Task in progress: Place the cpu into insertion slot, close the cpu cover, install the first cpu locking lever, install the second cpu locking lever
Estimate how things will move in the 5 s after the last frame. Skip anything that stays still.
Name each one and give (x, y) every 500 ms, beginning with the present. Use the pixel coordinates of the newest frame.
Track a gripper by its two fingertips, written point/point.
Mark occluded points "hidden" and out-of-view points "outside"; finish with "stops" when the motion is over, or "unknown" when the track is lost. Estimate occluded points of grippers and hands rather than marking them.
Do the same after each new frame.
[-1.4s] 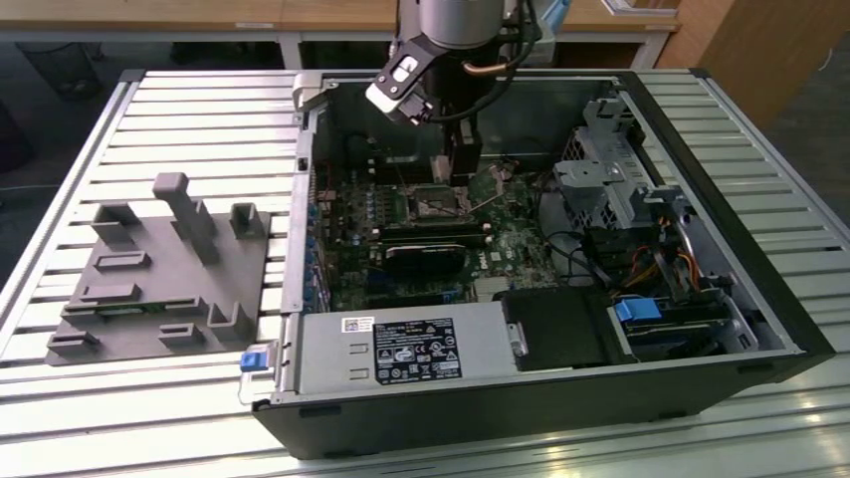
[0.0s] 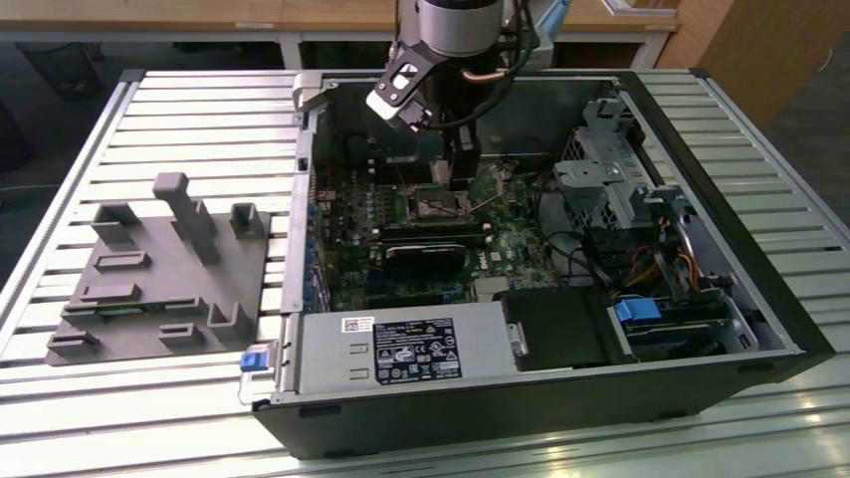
silver CPU chip: (449, 174) (449, 176) (448, 178) (448, 180) (448, 182) (447, 184) (446, 186) (445, 187) stops
gripper: (457, 201)/(452, 175) (457, 204)/(452, 179) (456, 207)/(451, 182) (456, 208)/(451, 183) (456, 209)/(451, 184) (455, 209)/(450, 185) (455, 211)/(450, 186) (453, 211)/(448, 187) stops

